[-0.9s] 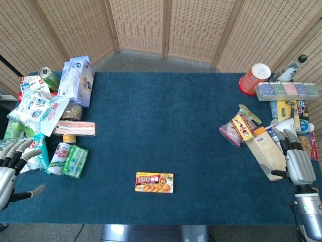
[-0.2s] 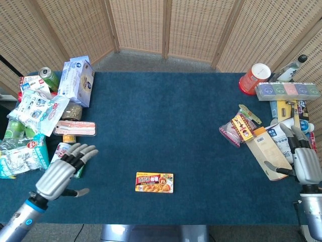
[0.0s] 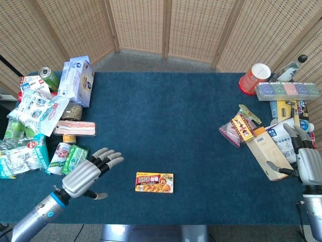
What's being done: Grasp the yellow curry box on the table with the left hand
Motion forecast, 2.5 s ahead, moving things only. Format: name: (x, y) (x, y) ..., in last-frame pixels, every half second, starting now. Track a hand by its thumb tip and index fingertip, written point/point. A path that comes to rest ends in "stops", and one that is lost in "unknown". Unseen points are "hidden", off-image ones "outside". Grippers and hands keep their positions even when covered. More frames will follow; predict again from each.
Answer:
yellow curry box: (154, 183) (154, 183) (154, 183) (154, 183) (153, 181) (152, 171)
left robot hand: (106, 195)/(123, 159) (132, 201)/(155, 171) (142, 200)/(165, 172) (144, 197)/(164, 172) (145, 192)/(161, 169) (143, 183)/(158, 158)
right robot hand: (268, 162)/(284, 125) (270, 161)/(289, 123) (273, 160)/(293, 122) (272, 160)/(292, 122) (270, 161)/(290, 122) (269, 161)/(288, 123)

